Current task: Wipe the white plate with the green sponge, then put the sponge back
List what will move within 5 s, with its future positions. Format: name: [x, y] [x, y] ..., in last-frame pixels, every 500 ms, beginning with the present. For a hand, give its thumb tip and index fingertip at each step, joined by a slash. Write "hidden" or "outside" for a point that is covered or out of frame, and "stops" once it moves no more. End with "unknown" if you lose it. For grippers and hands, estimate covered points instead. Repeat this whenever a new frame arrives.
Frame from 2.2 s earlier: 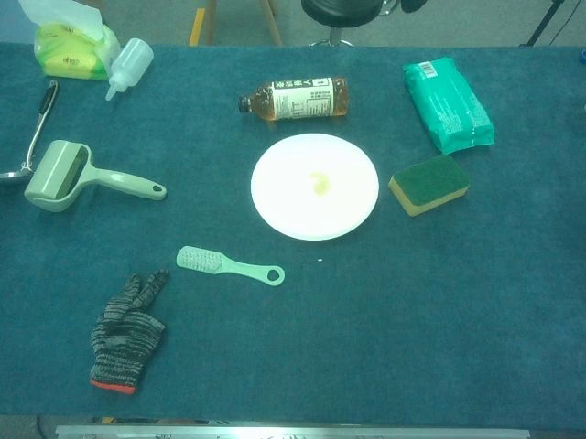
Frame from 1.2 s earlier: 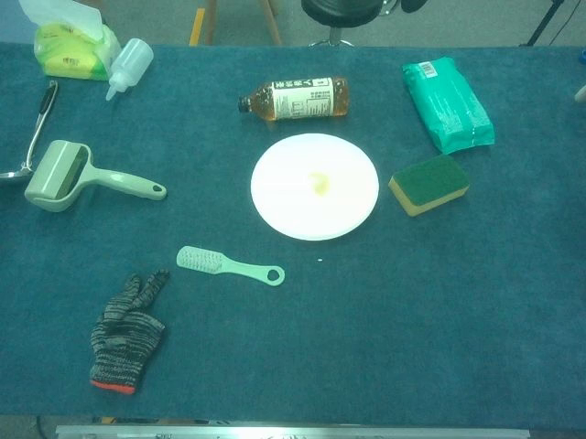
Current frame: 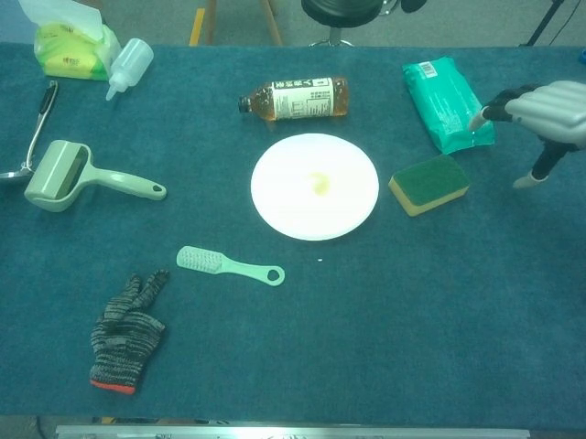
green and yellow sponge: [429, 185] [429, 185] [429, 185] [429, 185] [438, 185] [423, 166] [393, 138] [369, 148] [343, 171] [334, 169] [339, 166]
five-fingered robot hand: [515, 185]/[471, 128] [483, 197]/[433, 138] [475, 205]/[426, 149] [466, 209]/[416, 154] [467, 202]/[418, 151] [452, 186]/[406, 130] [421, 159]/[390, 112] [397, 165]/[362, 124] [375, 177]/[333, 142] [363, 172]/[321, 140] [368, 168]/[325, 136]

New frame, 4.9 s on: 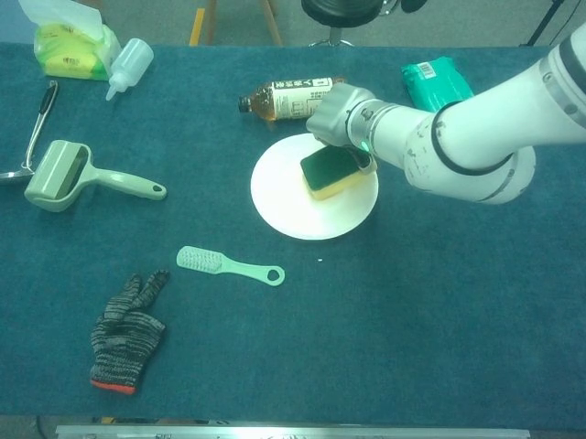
green and yellow sponge: [335, 168] [353, 155] [343, 161] [349, 169] [367, 159] [337, 168] [355, 171] [358, 157] [343, 160] [359, 159] [392, 155]
five-fingered robot hand: [364, 171]/[321, 139] [384, 154]/[338, 122] [375, 159]/[328, 128] [381, 169]/[333, 136] [401, 157]/[352, 126] [369, 167]/[322, 134] [386, 170]/[339, 138] [391, 157]/[342, 123] [376, 159]/[328, 126] [392, 157]/[343, 126] [427, 158]/[374, 121]

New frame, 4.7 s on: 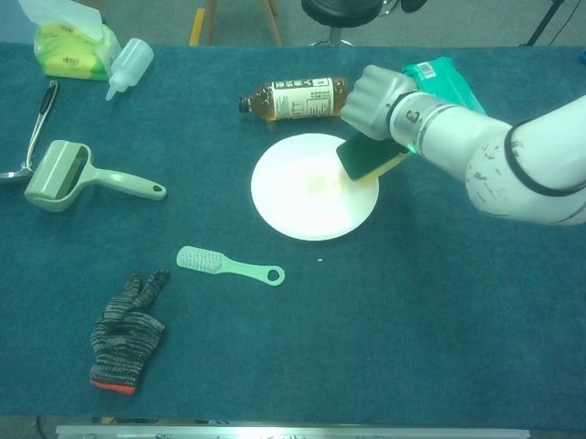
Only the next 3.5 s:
green and yellow sponge: [373, 154] [406, 156] [458, 191] [472, 215] [477, 225] stops
five-fingered robot hand: [407, 152]/[357, 122] [441, 162]/[385, 121] [502, 200]/[441, 153] [511, 227]/[441, 166] [505, 222]/[437, 147] outside outside outside

